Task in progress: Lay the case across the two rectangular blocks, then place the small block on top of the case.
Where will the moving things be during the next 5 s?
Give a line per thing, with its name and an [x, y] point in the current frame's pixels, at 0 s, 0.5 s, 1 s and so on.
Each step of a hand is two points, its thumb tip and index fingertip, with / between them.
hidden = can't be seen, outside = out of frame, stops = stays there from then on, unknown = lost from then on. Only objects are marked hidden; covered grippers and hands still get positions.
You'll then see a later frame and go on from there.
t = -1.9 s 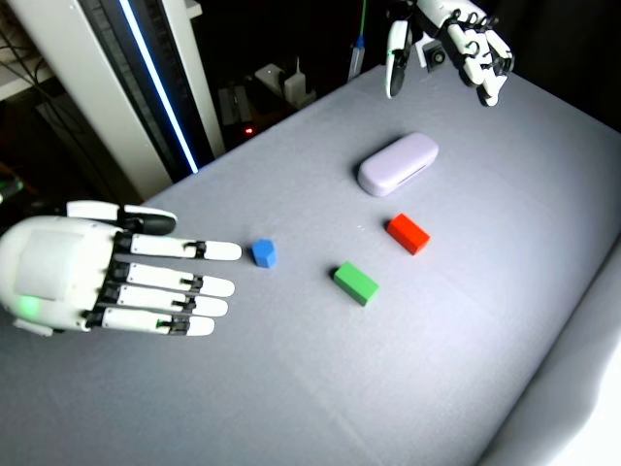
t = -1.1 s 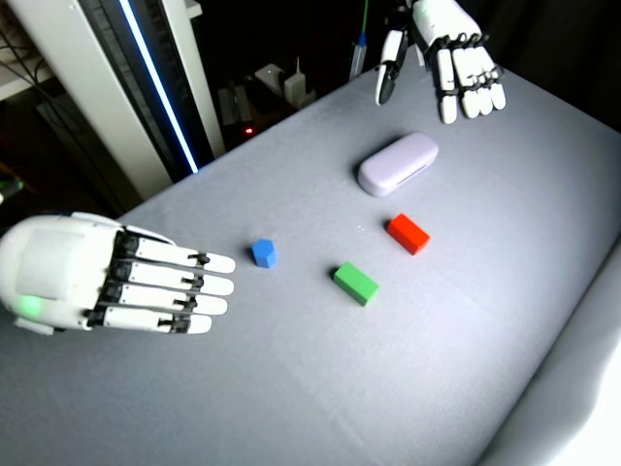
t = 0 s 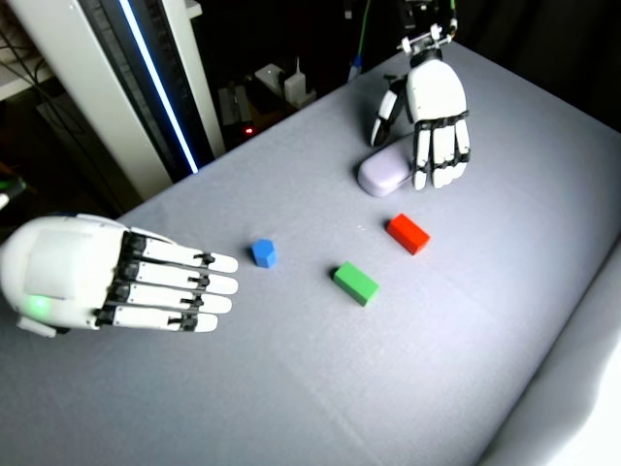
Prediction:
lavender case: [398, 164] [405, 162] [408, 179] [389, 213] [379, 236] [380, 239] [382, 242] [384, 243] [386, 244] stops
right robot hand: [375, 145]/[419, 188] [387, 149]/[428, 188] [392, 167]/[432, 208] [375, 199]/[414, 245] [365, 219]/[403, 270] [364, 224]/[402, 273] [365, 228]/[402, 276] [367, 229]/[404, 277] [368, 229]/[406, 281] [367, 228]/[407, 283] [362, 225]/[410, 284]

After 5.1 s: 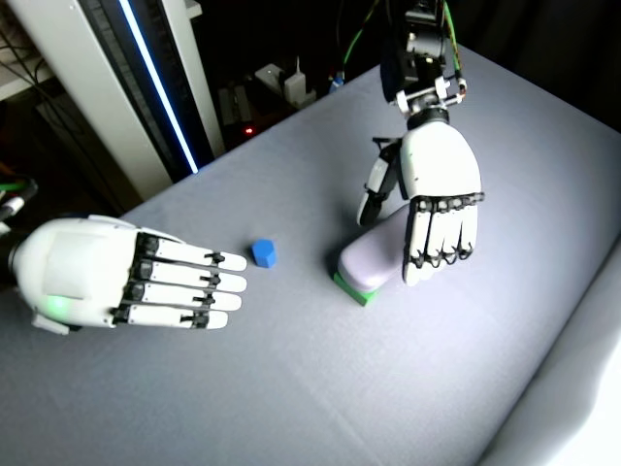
left robot hand: [187, 247]/[246, 263] [195, 239]/[253, 254] [239, 233]/[288, 227] [246, 239]/[290, 233] [250, 246]/[285, 244] [253, 248]/[278, 248] [258, 247]/[280, 247] [281, 238]/[305, 237] [317, 233]/[340, 232] [352, 228]/[376, 226] [376, 227]/[399, 225]
right robot hand: [361, 224]/[410, 284] [361, 170]/[438, 206] [367, 106]/[441, 106] [376, 103]/[453, 94] [376, 103]/[452, 91] [376, 103]/[452, 95] [375, 105]/[451, 99] [375, 105]/[449, 101] [374, 107]/[448, 105] [374, 109]/[446, 108] [372, 111]/[444, 112]

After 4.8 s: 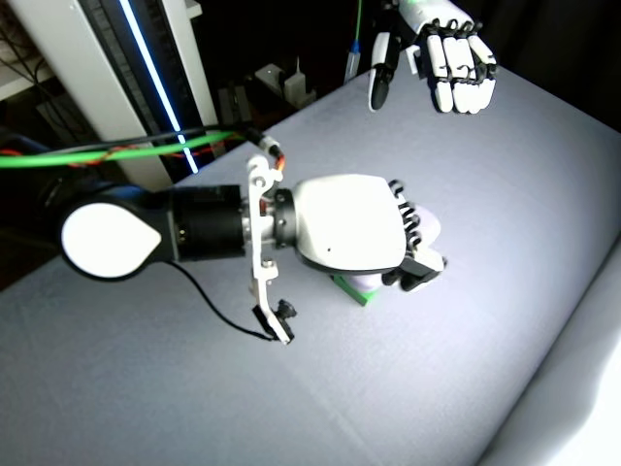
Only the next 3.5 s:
left robot hand: [374, 225]/[397, 223] [379, 230]/[402, 227] [384, 234]/[407, 231] stops

